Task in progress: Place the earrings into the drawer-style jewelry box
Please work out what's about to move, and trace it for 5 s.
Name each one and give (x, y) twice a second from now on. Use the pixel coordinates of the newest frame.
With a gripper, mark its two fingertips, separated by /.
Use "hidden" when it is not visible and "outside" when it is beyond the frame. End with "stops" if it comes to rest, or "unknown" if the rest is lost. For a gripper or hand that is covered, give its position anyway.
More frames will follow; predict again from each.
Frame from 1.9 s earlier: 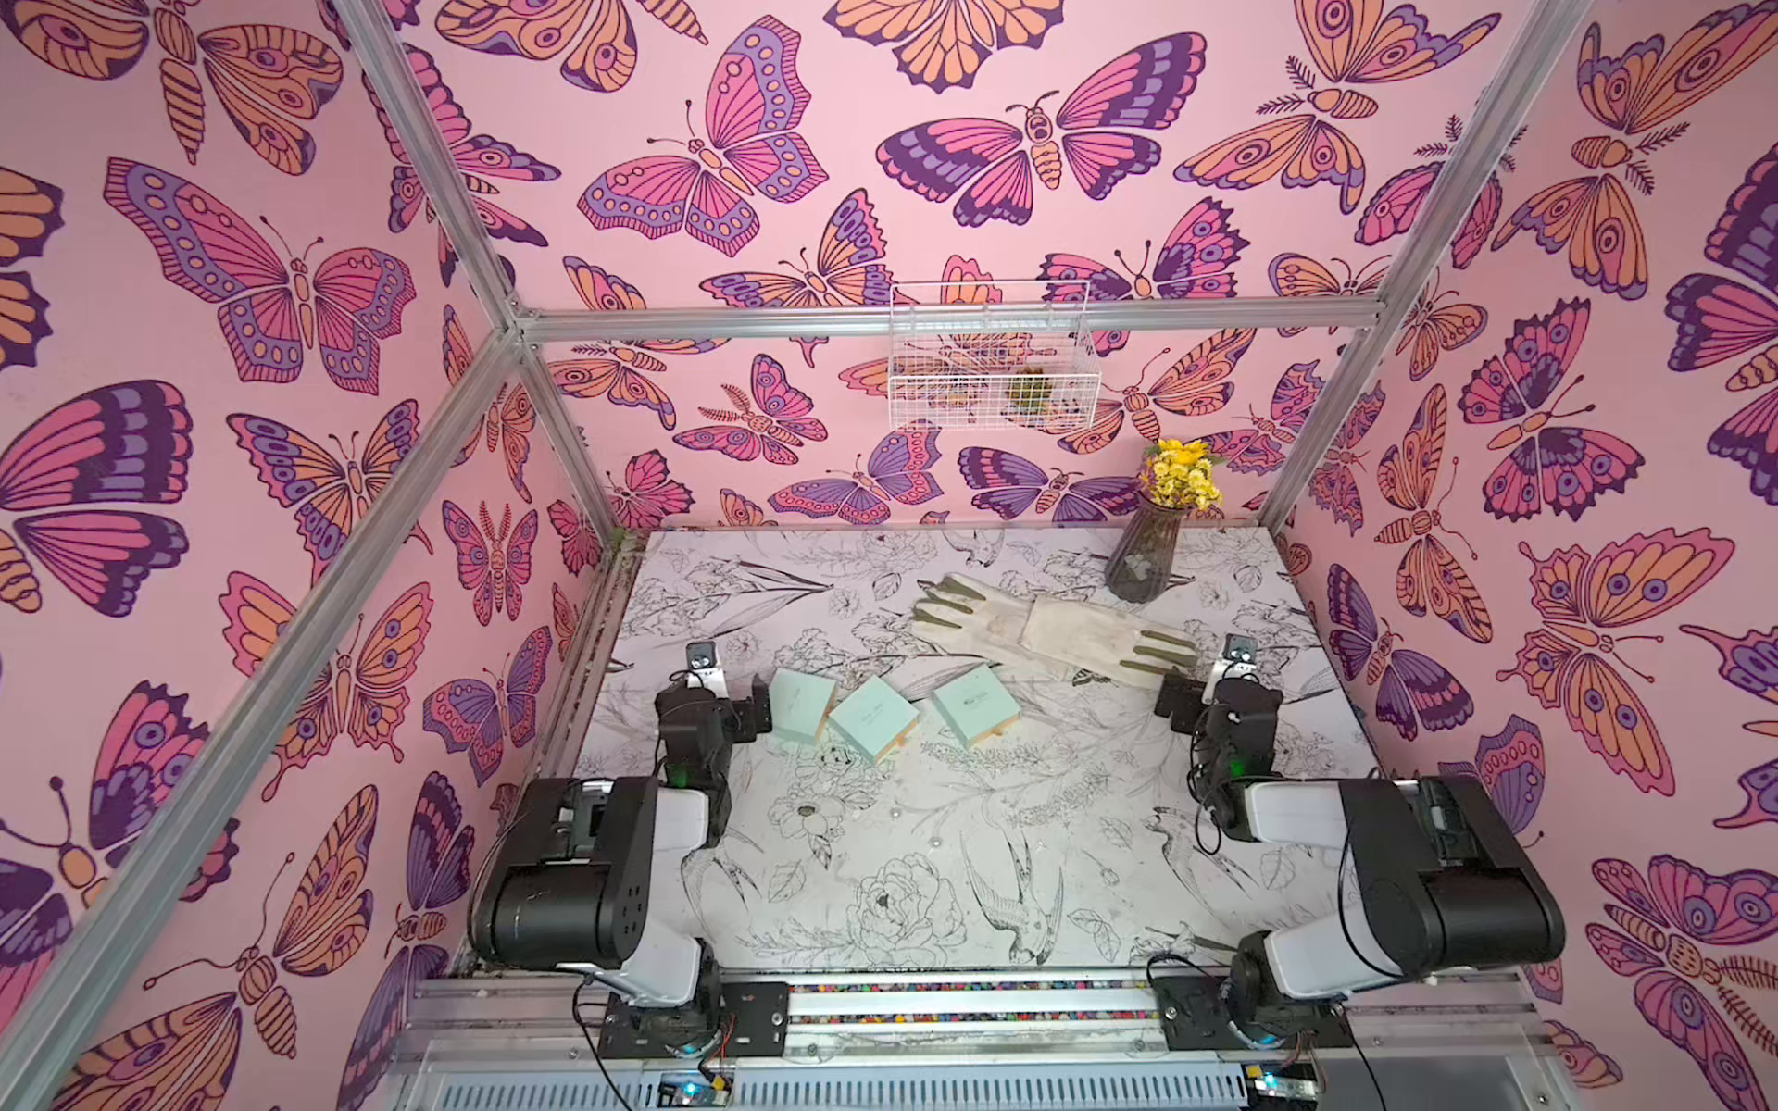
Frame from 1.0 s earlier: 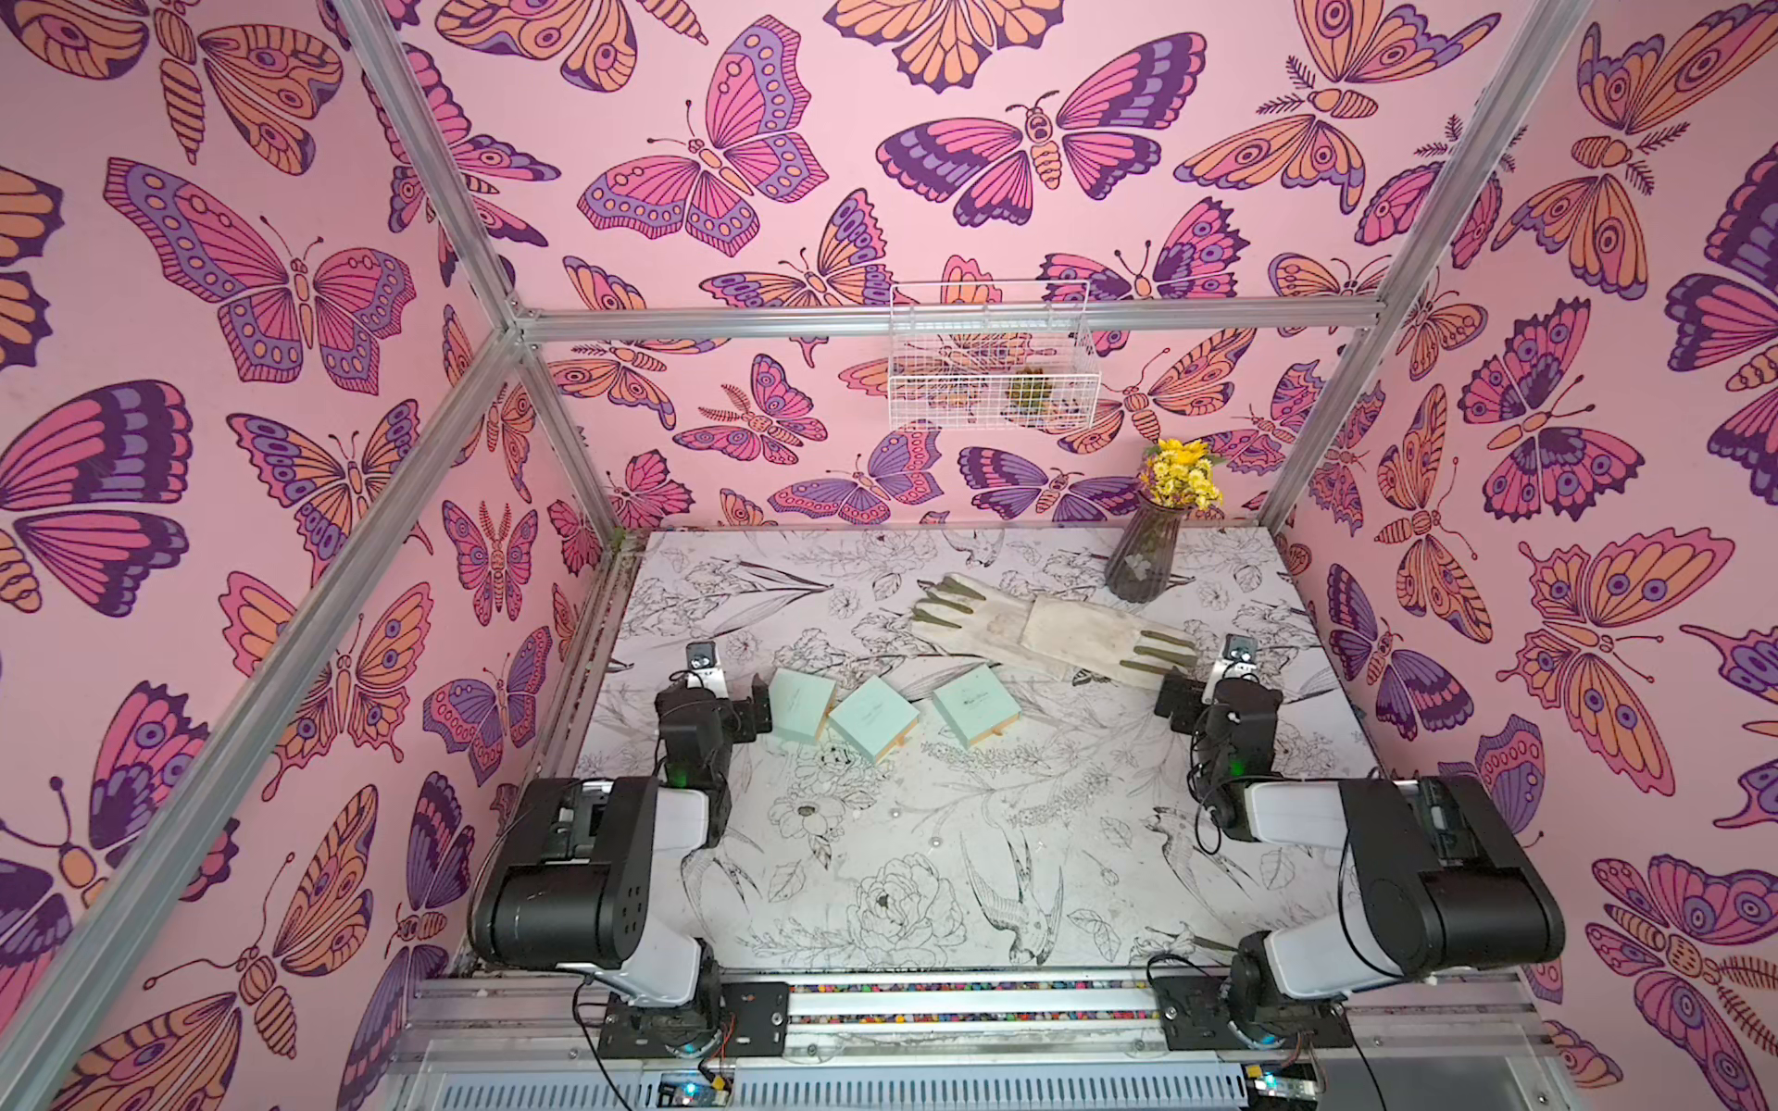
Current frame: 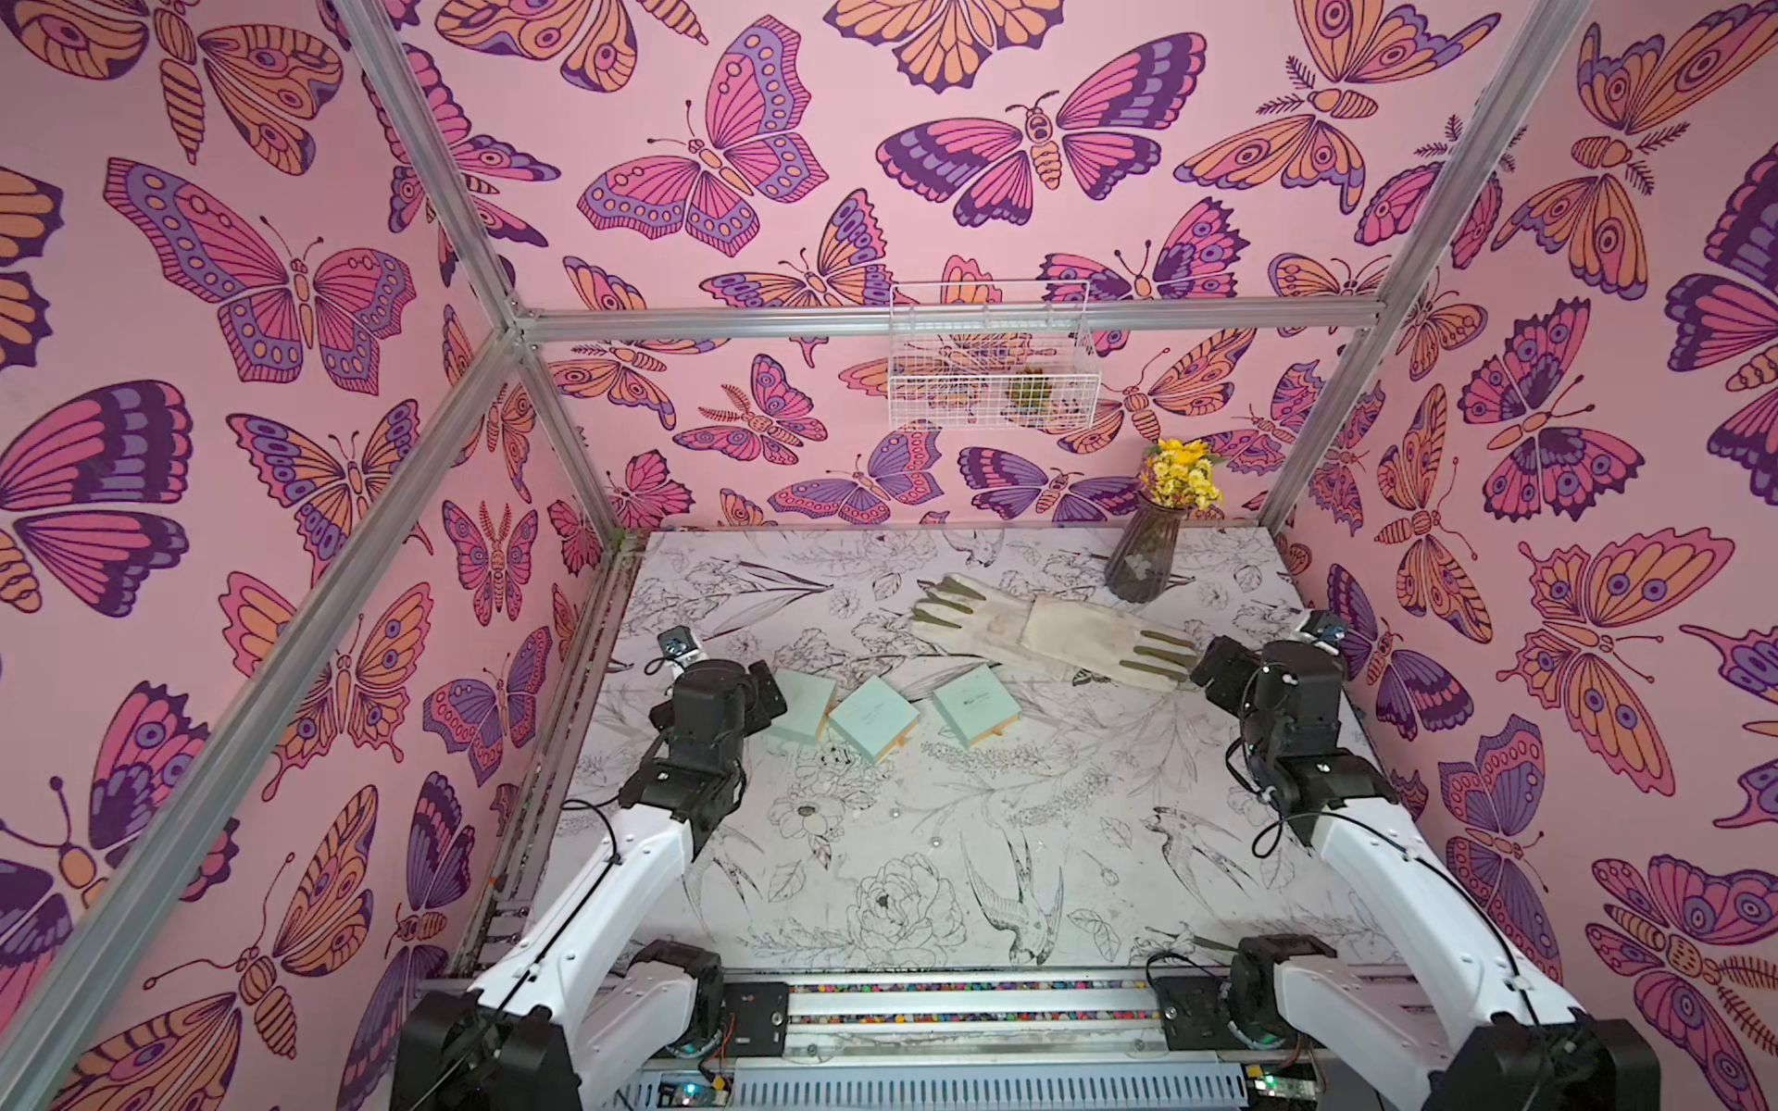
robot's left gripper: (688, 697)/(756, 666) (784, 693)/(852, 680) (829, 705)/(892, 697) (827, 696)/(885, 681) (833, 699)/(879, 686) (917, 672)/(958, 673) (939, 665)/(980, 674) (952, 678)/(986, 687) stops
robot's right gripper: (1214, 642)/(1277, 679) (1085, 670)/(1139, 685) (995, 705)/(1039, 703) (952, 712)/(979, 709) (944, 737)/(958, 736) (998, 737)/(1007, 740) (1004, 736)/(1013, 740) (1004, 737)/(1013, 741) (1002, 734)/(1011, 738) (992, 733)/(1001, 736) (988, 731)/(996, 735)

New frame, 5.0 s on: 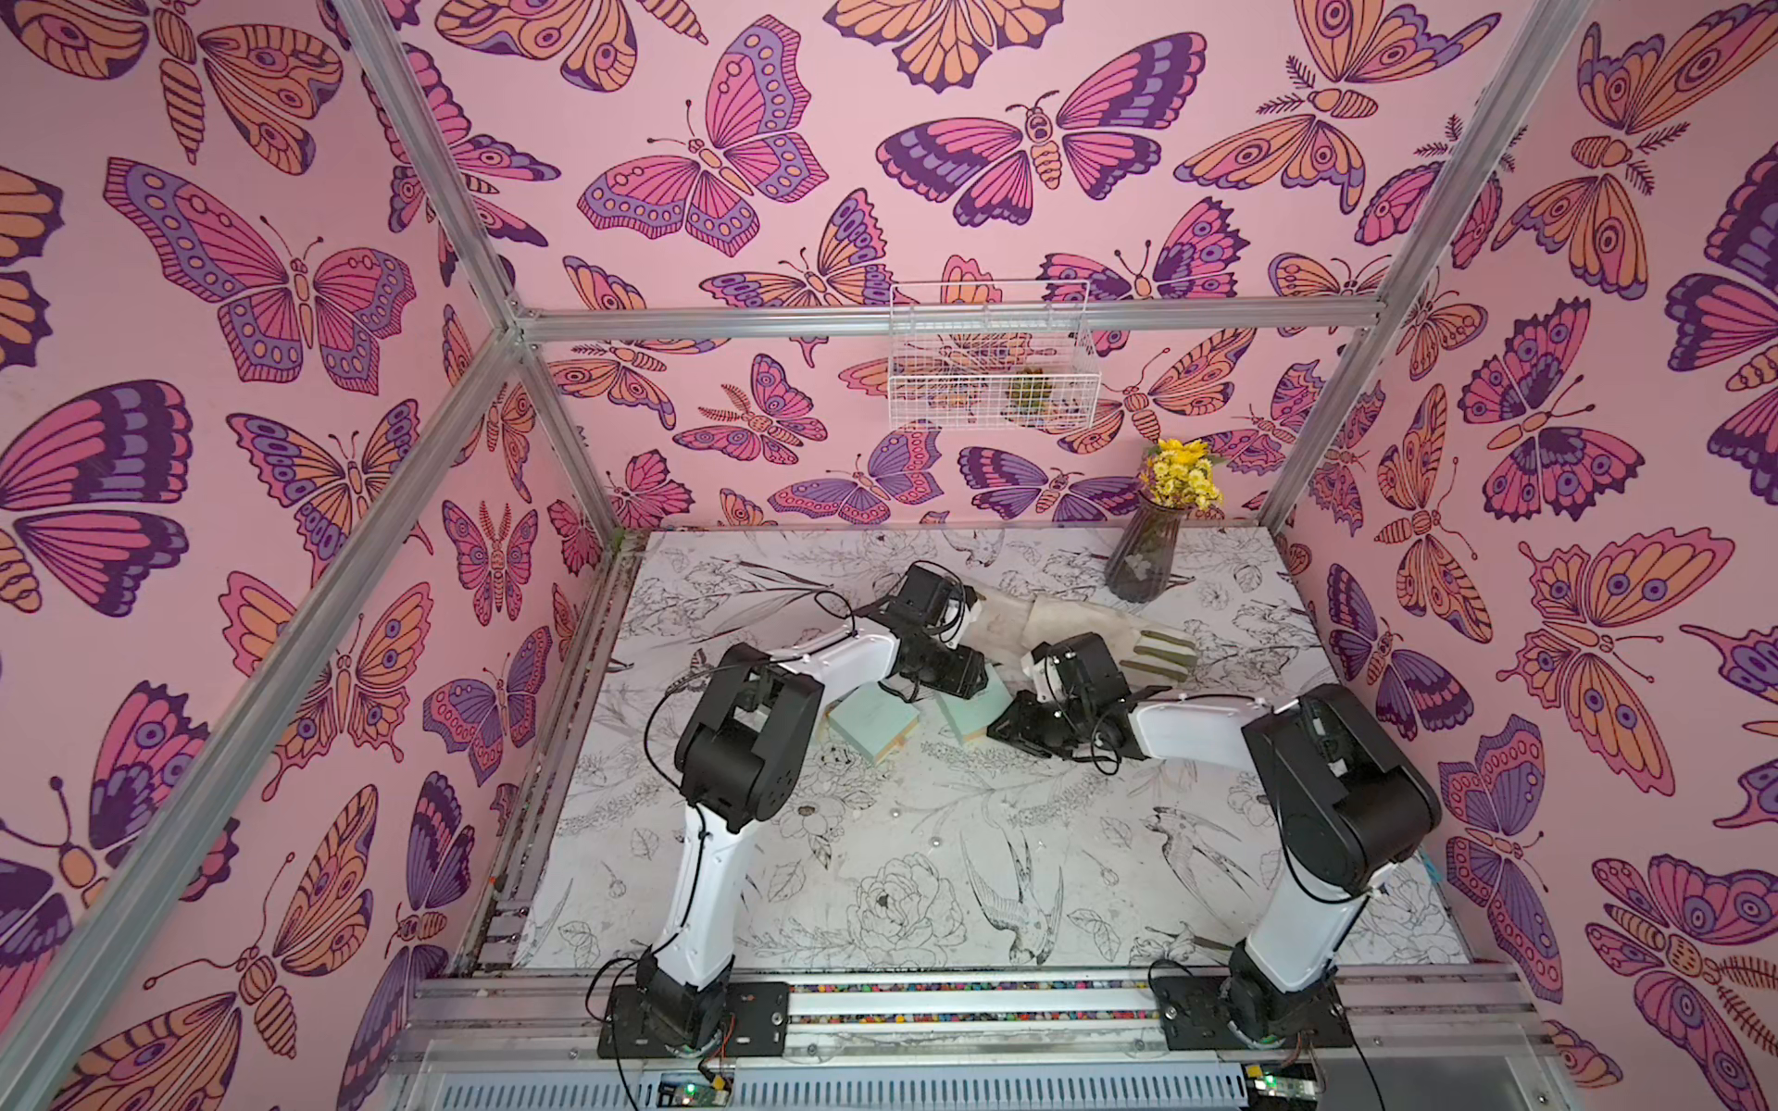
mint drawer-style jewelry box: (975, 705) (975, 705) (975, 705) (982, 712) (992, 722) (996, 729) (997, 730) (1000, 734) (1003, 739) stops
robot's right gripper: (988, 731)/(996, 735) (985, 735)/(992, 739) (986, 737)/(986, 737) (997, 747)/(997, 747) (1009, 761)/(1009, 761) (1016, 769)/(1016, 769) (1018, 775)/(1018, 775) (1018, 775)/(1018, 775) (1028, 787)/(1028, 787) (1037, 798)/(1037, 798) (1041, 804)/(1041, 804)

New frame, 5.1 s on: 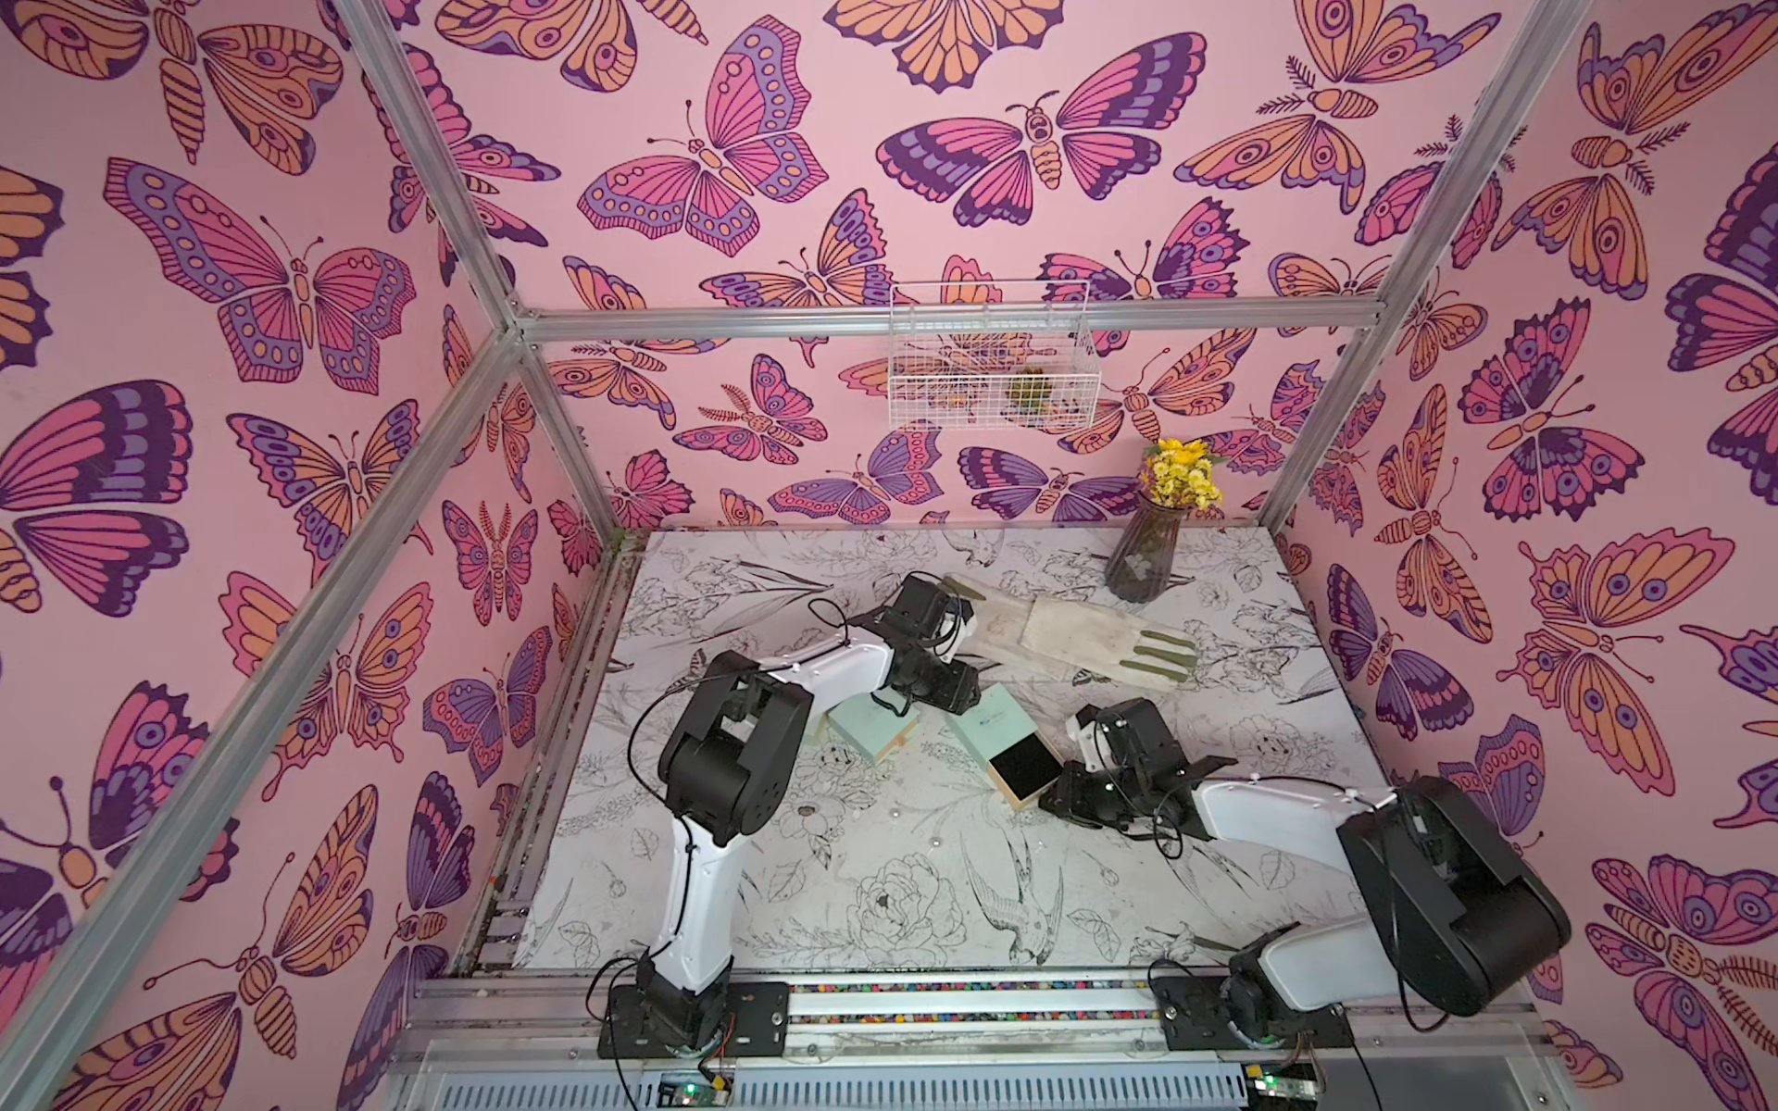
robot's left gripper: (949, 691)/(979, 702) (953, 693)/(989, 706) (935, 629)/(987, 644) (877, 703)/(932, 714) (878, 705)/(931, 711) (872, 701)/(925, 705) (871, 701)/(924, 705) (876, 707)/(930, 713) (920, 779)/(971, 791) (918, 772)/(969, 781) (913, 770)/(963, 778)
robot's right gripper: (1040, 804)/(1042, 805) (1049, 813)/(1060, 816) (1038, 795)/(1055, 791) (1075, 764)/(1093, 762) (1049, 759)/(1081, 751) (1026, 756)/(1059, 744) (1000, 723)/(1033, 711) (1016, 721)/(1048, 710) (1022, 807)/(1034, 800) (1012, 811)/(1024, 803) (1009, 813)/(1021, 805)

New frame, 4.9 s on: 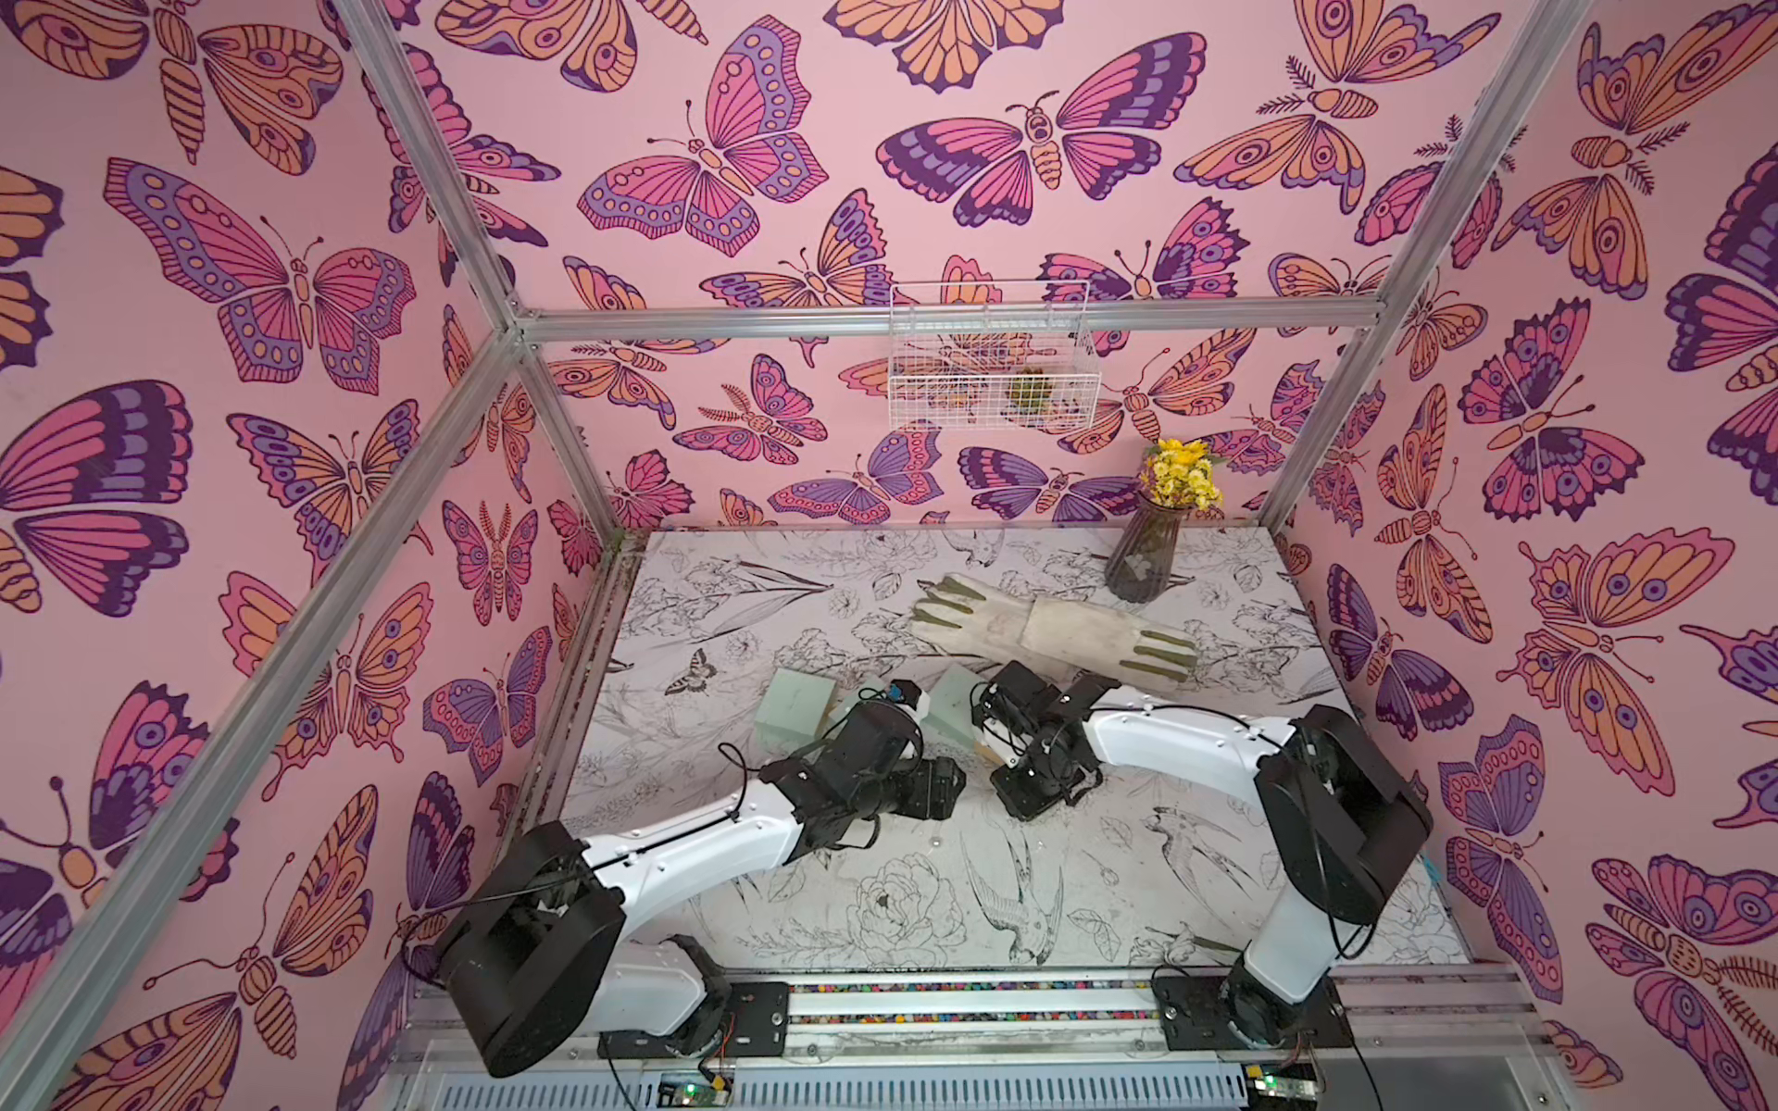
tiny earring: (1014, 814) (1014, 814) (1014, 814) (1015, 807) (1021, 773) (1026, 736) (1019, 713) stops
robot's left gripper: (914, 771)/(964, 779) (913, 770)/(963, 778) (914, 770)/(964, 778) (913, 770)/(963, 777) (911, 757)/(960, 763) (922, 700)/(969, 706) (952, 693)/(983, 699) (966, 703)/(989, 707) stops
robot's right gripper: (1009, 813)/(1021, 804) (1009, 814)/(1018, 809) (1012, 813)/(1016, 811) (1010, 805)/(1010, 805) (1024, 770)/(1024, 770) (1022, 736)/(1022, 736) (1017, 709)/(1017, 709) stops

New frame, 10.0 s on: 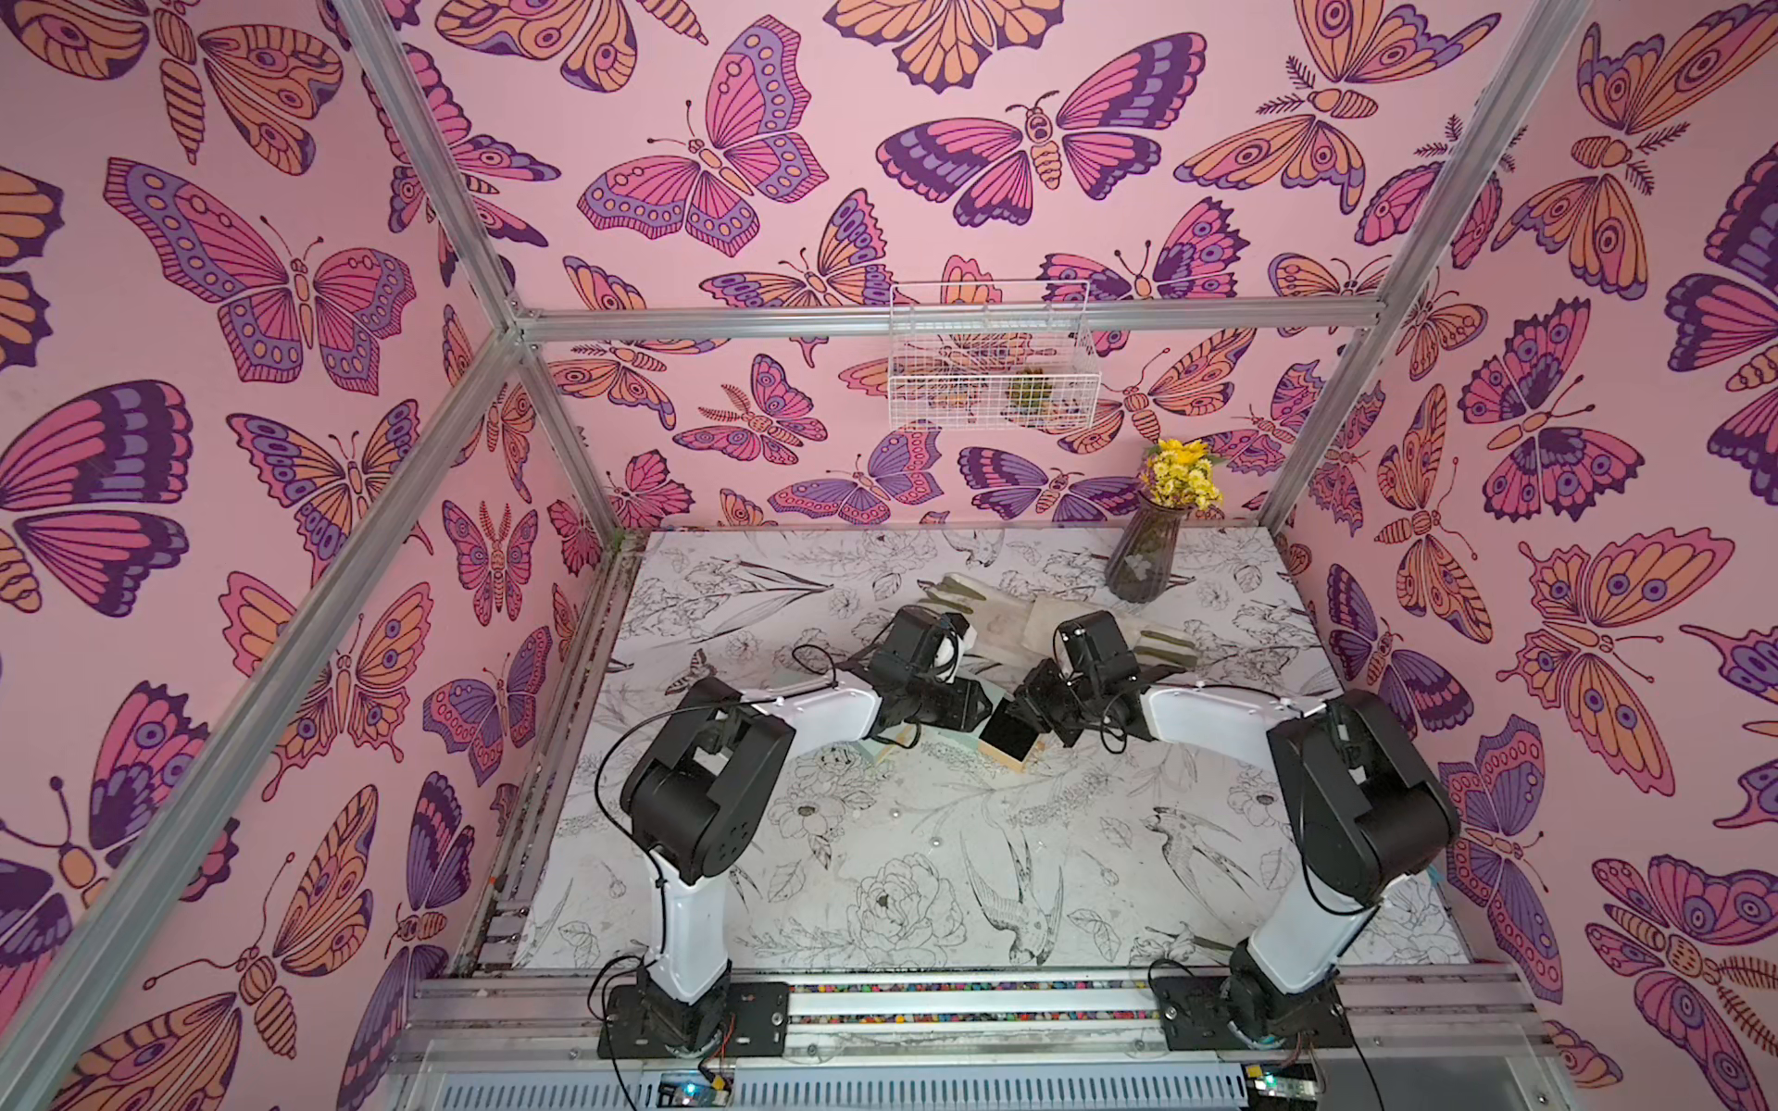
robot's left gripper: (971, 707)/(994, 711) (971, 707)/(994, 711) (971, 707)/(994, 711) (972, 707)/(994, 711) (972, 707)/(994, 711) (972, 707)/(994, 711) (972, 707)/(994, 711) (972, 707)/(994, 711) (972, 708)/(995, 712) (993, 732)/(1017, 741) (990, 779)/(1016, 789)
robot's right gripper: (1009, 709)/(1009, 709) (1008, 714)/(1008, 714) (1010, 713)/(1010, 713) (1014, 719)/(1014, 719) (1016, 720)/(1016, 720) (1022, 714)/(1023, 714) (1012, 713)/(1012, 713) (1017, 718)/(1017, 718) (1030, 698)/(1030, 698) (1075, 764)/(1075, 764) (1075, 809)/(1084, 810)

